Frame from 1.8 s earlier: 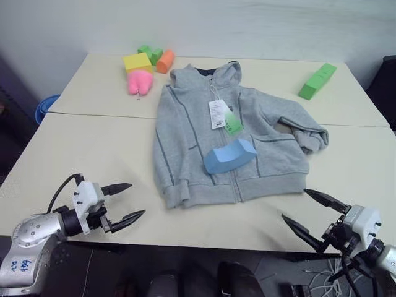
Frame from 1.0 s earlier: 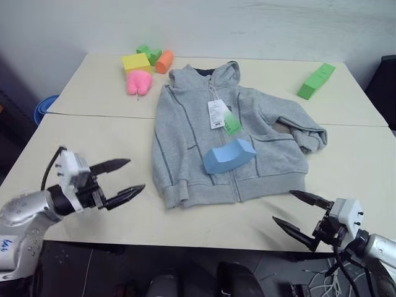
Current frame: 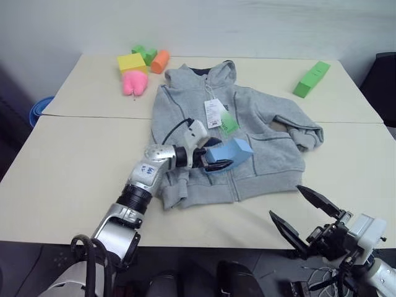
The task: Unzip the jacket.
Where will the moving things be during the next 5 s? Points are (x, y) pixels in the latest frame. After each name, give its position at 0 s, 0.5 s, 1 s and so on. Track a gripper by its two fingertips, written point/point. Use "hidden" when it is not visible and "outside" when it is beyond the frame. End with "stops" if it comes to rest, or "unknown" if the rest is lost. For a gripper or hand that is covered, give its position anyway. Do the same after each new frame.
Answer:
blue arch foam block: (226, 157) (228, 133) (179, 138) (117, 151) (54, 164) (53, 164) (49, 165) (59, 163) (67, 161) stops
grey hooded zip jacket: (226, 138) (226, 138) (227, 138) (228, 139) (230, 139) (229, 138) (227, 138) (241, 140) (269, 150) (280, 156) (279, 159)
white and green paper tags: (220, 116) (220, 116) (221, 117) (223, 117) (224, 118) (223, 117) (221, 115) (234, 118) (258, 128) (270, 134) (271, 135)
left gripper: (222, 141)/(234, 161) (219, 131)/(229, 148) (168, 124)/(186, 137) (106, 118)/(134, 126) (45, 111)/(81, 115) (117, 122)/(134, 144) (151, 142)/(152, 168) (189, 173)/(186, 188) (232, 195)/(231, 202) (238, 178)/(236, 191) (217, 146)/(215, 166)
right gripper: (296, 186)/(269, 210) (291, 181)/(263, 209) (280, 180)/(256, 208) (269, 179)/(248, 207) (257, 178)/(241, 207) (238, 180)/(223, 206) (213, 183)/(203, 208) (242, 192)/(238, 203) (308, 203)/(306, 208) (332, 208)/(323, 220) (326, 210)/(305, 231)

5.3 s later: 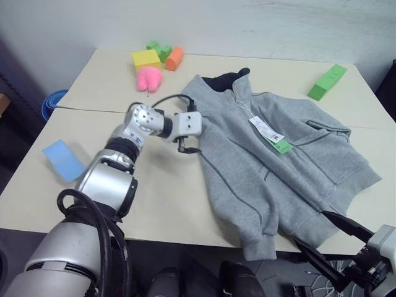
grey hooded zip jacket: (278, 161) (282, 162) (282, 161) (279, 160) (272, 160) (255, 165) (255, 175) (259, 184) (258, 190) stops
white and green paper tags: (271, 135) (275, 136) (273, 135) (270, 136) (266, 139) (254, 154) (253, 170) (254, 177) stops
left gripper: (205, 127)/(202, 151) (210, 134)/(206, 154) (225, 143)/(223, 150) (215, 148)/(215, 153) (204, 160)/(205, 165) (187, 207)/(189, 214) (177, 223)/(176, 232) (172, 228)/(170, 239) (173, 200)/(168, 221) (193, 158)/(187, 190) (220, 153)/(217, 184)
right gripper: (322, 211)/(294, 238) (306, 205)/(275, 230) (293, 204)/(262, 229) (275, 217)/(257, 232) (272, 228)/(267, 232) (322, 222)/(319, 227) (336, 232)/(334, 240) (362, 252)/(359, 263) (366, 242)/(348, 259) (356, 203)/(329, 228) (263, 167)/(247, 195)

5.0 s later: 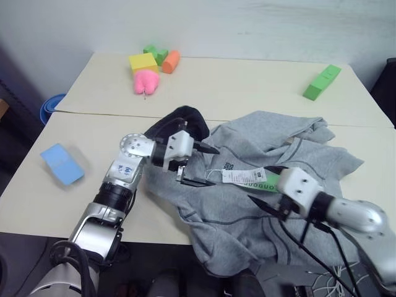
blue arch foam block: (62, 164) (61, 165) (61, 165) (61, 165) (61, 165) (52, 170) (56, 166) stops
grey hooded zip jacket: (255, 189) (254, 189) (254, 189) (254, 189) (254, 189) (245, 189) (250, 188) (251, 188) (253, 186) stops
white and green paper tags: (253, 179) (249, 177) (249, 173) (249, 171) (249, 168) (238, 186) (239, 186) (245, 179) (254, 172) (261, 171) (264, 167)
left gripper: (220, 153)/(217, 184) (204, 166)/(199, 190) (202, 165)/(200, 189) (203, 165)/(202, 190) (203, 166)/(203, 191) (194, 169)/(193, 194) (191, 155)/(187, 181) (207, 156)/(202, 183) (206, 151)/(205, 176) stops
right gripper: (263, 167)/(247, 195) (246, 157)/(228, 179) (273, 147)/(256, 175) (308, 141)/(292, 172) (342, 135)/(327, 170) (285, 148)/(275, 164) (222, 166)/(214, 193) (239, 154)/(225, 178) (255, 150)/(238, 173) (265, 157)/(248, 176) (259, 157)/(249, 170)

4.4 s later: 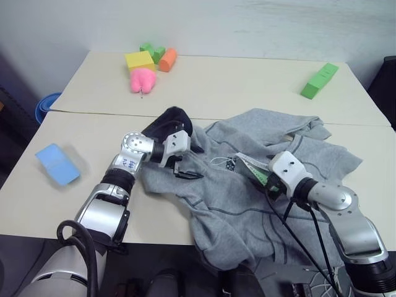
blue arch foam block: (57, 165) (57, 165) (57, 165) (57, 165) (57, 165) (57, 167) (55, 173) (53, 183) (52, 185) (51, 187) (50, 189)
white and green paper tags: (260, 171) (263, 168) (267, 164) (272, 166) (270, 151) (306, 129) hidden hidden hidden hidden hidden
left gripper: (205, 152)/(204, 176) (205, 150)/(203, 175) (205, 147)/(203, 173) (216, 146)/(213, 173) (210, 155)/(210, 179) (204, 161)/(206, 185) (198, 166)/(200, 190) (191, 171)/(193, 195) (188, 173)/(190, 197) (186, 174)/(189, 198) (185, 175)/(187, 199)
right gripper: (267, 157)/(248, 178) (260, 157)/(249, 172) (254, 158)/(249, 166) (248, 160)/(248, 164) (252, 148)/(253, 151) (294, 124)/(296, 129) outside outside outside outside outside

